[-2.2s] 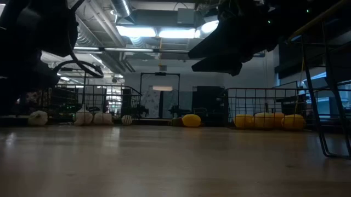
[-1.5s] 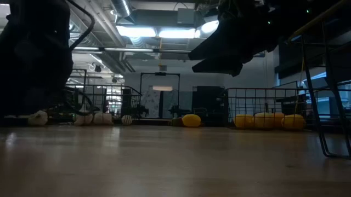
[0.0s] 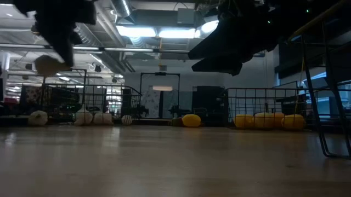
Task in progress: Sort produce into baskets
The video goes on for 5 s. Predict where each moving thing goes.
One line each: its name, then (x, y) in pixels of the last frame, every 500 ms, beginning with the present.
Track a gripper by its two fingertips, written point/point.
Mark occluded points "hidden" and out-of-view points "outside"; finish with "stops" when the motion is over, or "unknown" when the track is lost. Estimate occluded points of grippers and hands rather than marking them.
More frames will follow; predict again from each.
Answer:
white garlic bulb: (49, 66) (85, 57) (97, 57) (96, 75) (94, 91) (92, 94) (80, 105) (73, 116) (76, 117) stops
robot's left gripper: (70, 67)/(70, 67) (103, 53)/(103, 53) (112, 50)/(112, 50) (109, 74)/(109, 74) (107, 90)/(107, 90) (105, 93)/(106, 93) (99, 94)/(101, 95) (102, 83)/(107, 86) (108, 63)/(112, 60) (100, 64)/(103, 59) (74, 80)/(77, 83)

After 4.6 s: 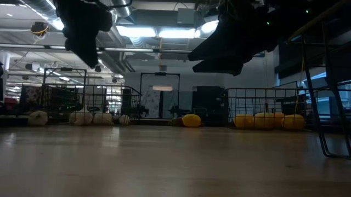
white garlic bulb: (38, 118) (38, 118) (38, 118) (38, 118) (38, 118) (37, 118) (39, 118) (54, 118) (48, 119) (45, 119) (52, 119)
robot's left gripper: (95, 67)/(98, 63) (74, 83)/(76, 86) (64, 88)/(69, 97) (50, 101)/(54, 112) (42, 105)/(49, 118) (33, 111)/(41, 124) (34, 116)/(43, 128) (38, 119)/(48, 128) (44, 111)/(56, 120) (43, 113)/(58, 122) (48, 121)/(63, 128)

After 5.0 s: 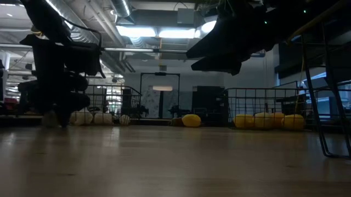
white garlic bulb: (52, 119) (51, 119) (75, 119) (84, 119) (84, 121) (83, 121) (82, 121) (80, 121) (88, 100) (97, 79) (102, 63)
robot's left gripper: (48, 121)/(63, 128) (52, 123)/(62, 127) (82, 126)/(86, 127) (98, 123)/(95, 124) (99, 122)/(97, 123) (103, 111)/(107, 109) (101, 123)/(106, 123) (91, 131)/(93, 132) (95, 131)/(95, 131) (111, 108)/(111, 108) (116, 56)/(117, 56)

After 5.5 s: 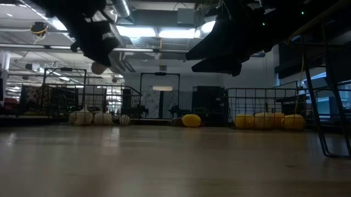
white garlic bulb: (99, 67) (96, 86) (96, 99) (96, 113) stops
robot's left gripper: (108, 65)/(110, 65) (103, 87)/(105, 88) (102, 89)/(104, 89) (105, 85)/(110, 86) (124, 47)/(125, 41) (138, 34)/(137, 16) (123, 9)/outside (30, 49)/(2, 13) outside outside outside

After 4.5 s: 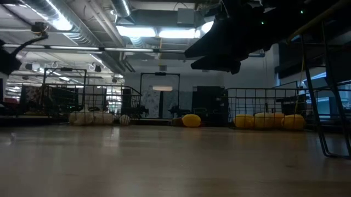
yellow lemon: hidden hidden hidden (101, 18) (146, 10) (183, 5) (184, 9) (183, 9) (185, 9) (193, 10) (222, 26)
robot's left gripper: outside outside outside (118, 27)/(117, 8) (166, 3)/outside (185, 6)/outside (185, 10)/outside (184, 11)/outside (183, 13)/outside (164, 10)/outside (154, 43)/(158, 29)
robot's right gripper: (187, 55)/(192, 68) (187, 56)/(193, 68) (186, 52)/(191, 66) (184, 37)/(186, 55) (179, 12)/(180, 34) (176, 10)/(178, 31) (176, 3)/(177, 25) (176, 9)/(177, 22) (176, 8)/(177, 23) (179, 6)/(180, 22) (213, 30)/(217, 38)

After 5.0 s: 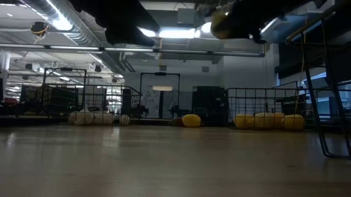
yellow lemon: (222, 26) (255, 62) (265, 86) (265, 95) (265, 99) (265, 100) (237, 120) stops
robot's left gripper: (154, 43)/(158, 29) (158, 54)/(163, 41) (159, 52)/(165, 39) (160, 54)/(167, 41) stops
robot's right gripper: (213, 30)/(217, 38) (250, 68)/(256, 70) (261, 91)/(269, 94) (260, 99)/(268, 101) (262, 105)/(270, 106) (262, 105)/(271, 106) (261, 105)/(274, 106) (262, 74)/(272, 77) (286, 55)/(290, 64) (318, 66)/(324, 76) outside

